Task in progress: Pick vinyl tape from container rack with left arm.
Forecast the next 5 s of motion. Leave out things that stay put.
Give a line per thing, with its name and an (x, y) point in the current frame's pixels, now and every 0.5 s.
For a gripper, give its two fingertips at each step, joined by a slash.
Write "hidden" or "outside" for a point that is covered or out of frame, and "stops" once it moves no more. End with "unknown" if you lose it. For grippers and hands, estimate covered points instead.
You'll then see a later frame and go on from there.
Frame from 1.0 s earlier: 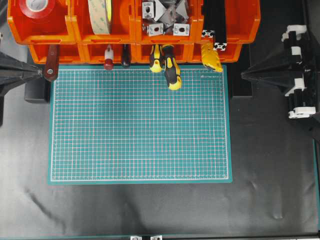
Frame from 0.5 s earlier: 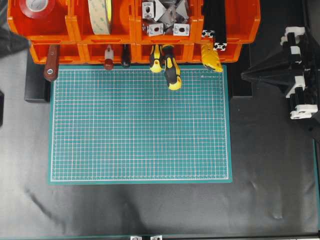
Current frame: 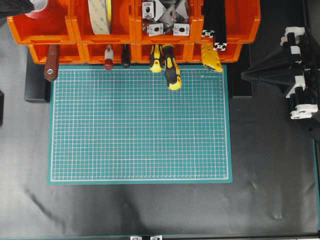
red vinyl tape roll: (37, 4) (37, 4) (37, 4) (37, 4) (37, 4) (38, 30) (40, 72) (83, 117) hidden hidden (118, 127)
robot's left gripper: (36, 9)/(36, 13) outside/(44, 29) outside/(38, 39) (47, 0)/(47, 40) (47, 11)/(47, 34) (44, 9)/(44, 22) (36, 55)/(34, 71) (91, 134)/(88, 147) (118, 135)/(117, 145) (119, 134)/(118, 143) (123, 119)/(118, 153)
robot's right gripper: (246, 76)/(245, 70) (244, 78)/(244, 72) (244, 78)/(244, 72) (246, 79)/(245, 73) (248, 80)/(247, 73) (248, 80)/(247, 73) (248, 79)/(247, 73) (251, 79)/(250, 72) (254, 77)/(253, 71) stops

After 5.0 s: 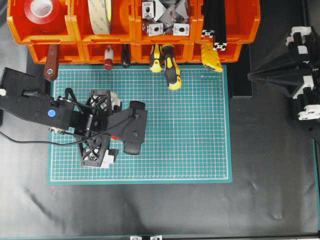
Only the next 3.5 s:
robot's left gripper: (123, 120)/(118, 153) (108, 124)/(101, 159) (55, 109)/(44, 150) (18, 79)/(4, 122) (16, 70)/(4, 113) stops

